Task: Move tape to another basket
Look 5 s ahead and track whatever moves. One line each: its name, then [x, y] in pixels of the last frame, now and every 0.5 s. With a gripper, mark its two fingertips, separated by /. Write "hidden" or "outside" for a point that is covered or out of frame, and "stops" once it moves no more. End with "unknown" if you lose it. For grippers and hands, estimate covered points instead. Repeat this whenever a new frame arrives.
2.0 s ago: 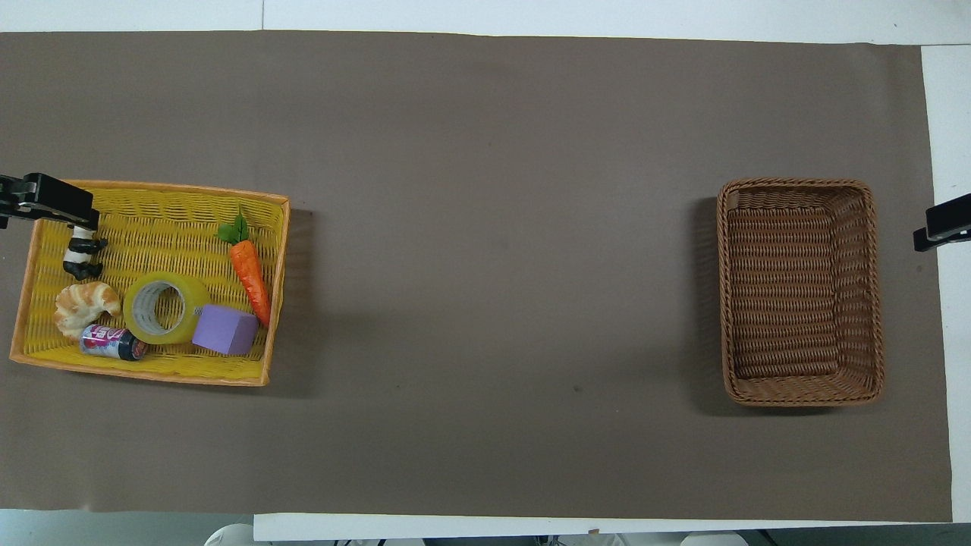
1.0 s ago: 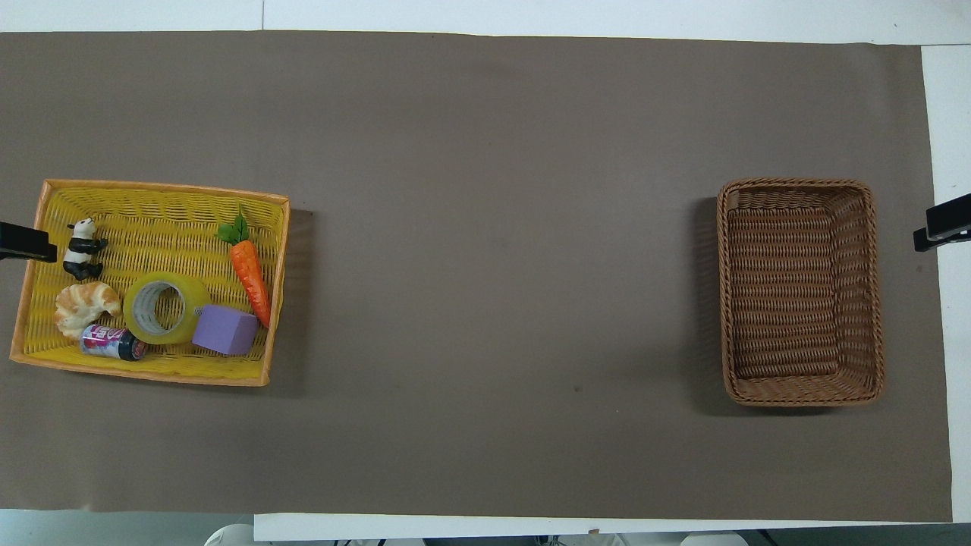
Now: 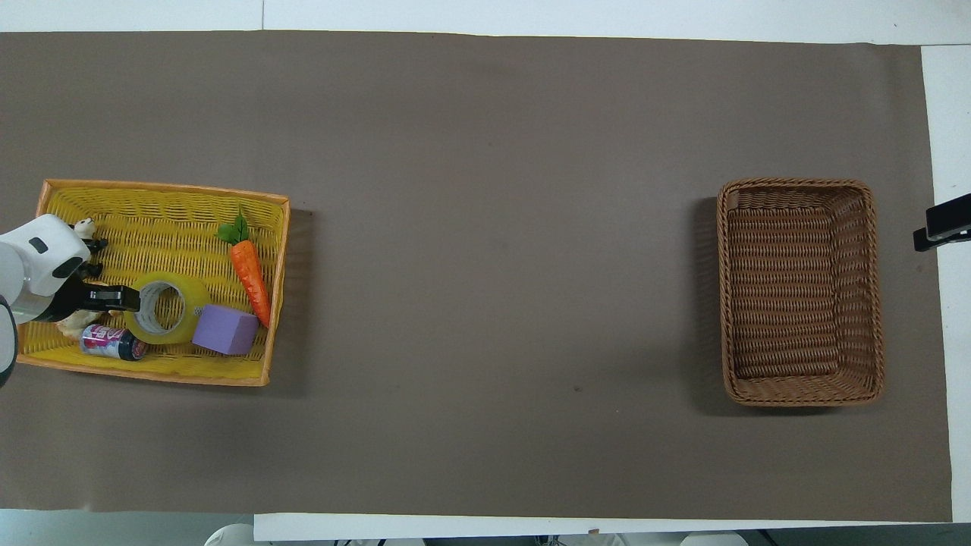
yellow tape roll: [165, 308] [165, 308] [166, 308] [167, 309] [171, 312] [141, 285] [235, 249] [355, 266] [366, 268] [370, 277] [372, 279]
robot's left gripper: [130, 303]/[92, 304] [143, 305]/[114, 305] [154, 295]/[127, 292] [162, 299]/[136, 295] [166, 305]/[146, 302] [123, 284]/[110, 281] [216, 246]/[200, 246] [345, 273]/[330, 274] [343, 272]/[327, 273] [348, 279]/[332, 280] [349, 282]/[334, 283]
robot's right gripper: outside/[921, 241] outside/[921, 241] outside/[921, 241] outside/[921, 241] outside/[921, 241] outside/[921, 241] outside/[921, 241] [920, 244]/[855, 239] [705, 232]/[682, 214] [491, 245]/[462, 222] [443, 268]/[411, 244]

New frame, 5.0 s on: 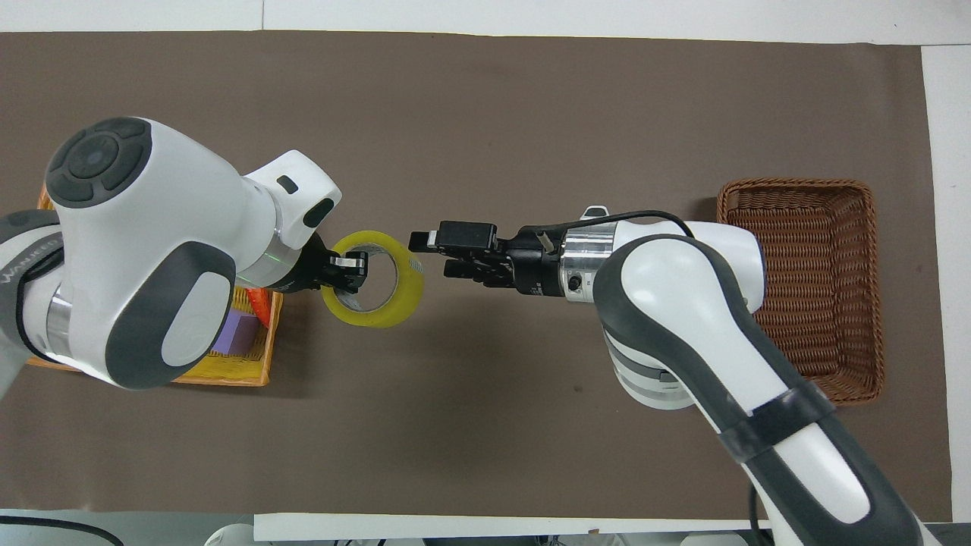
yellow tape roll: [372, 279] [372, 279] [372, 279] [372, 279] [373, 279] [416, 262] [647, 228] [787, 253] [786, 275] [789, 290] [799, 286]
robot's left gripper: [349, 282]/[334, 283] [349, 282]/[334, 283] [349, 282]/[334, 283] [349, 283]/[334, 284] [346, 267]/[284, 282] [107, 245]/[24, 265] outside [2, 253]/outside [8, 250]/outside [47, 230]/outside [54, 227]/outside
robot's right gripper: [443, 269]/[411, 244] [424, 289]/[388, 270] [418, 285]/[389, 271] [411, 283]/[389, 273] [413, 283]/[392, 273] [454, 266]/[433, 256] [694, 234]/[685, 224] [816, 255]/[811, 251] [818, 280]/[811, 279] [815, 294]/[809, 294] [858, 273]/[841, 278]

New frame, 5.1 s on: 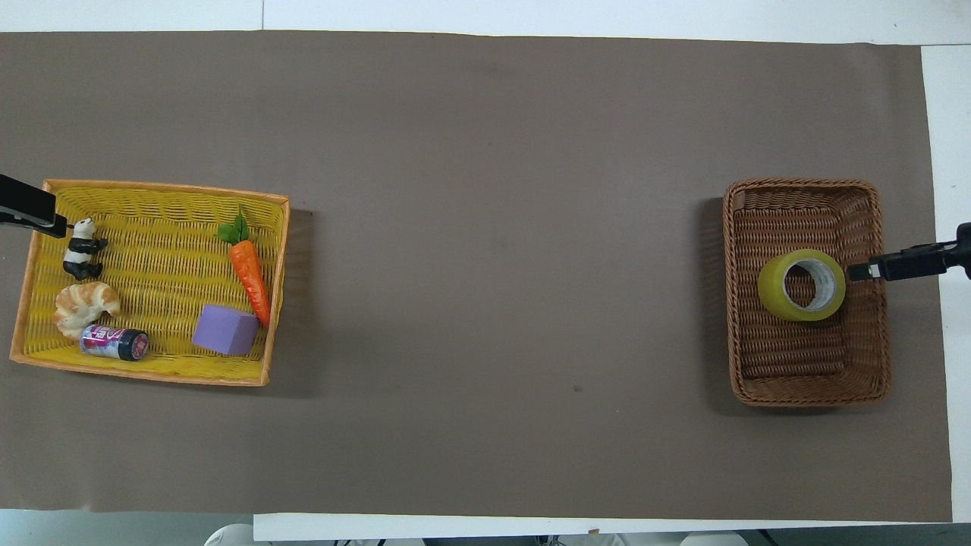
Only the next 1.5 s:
robot's right gripper: [868, 266]/[848, 274] [916, 216]/[865, 237] outside/[896, 235] outside/[915, 243]

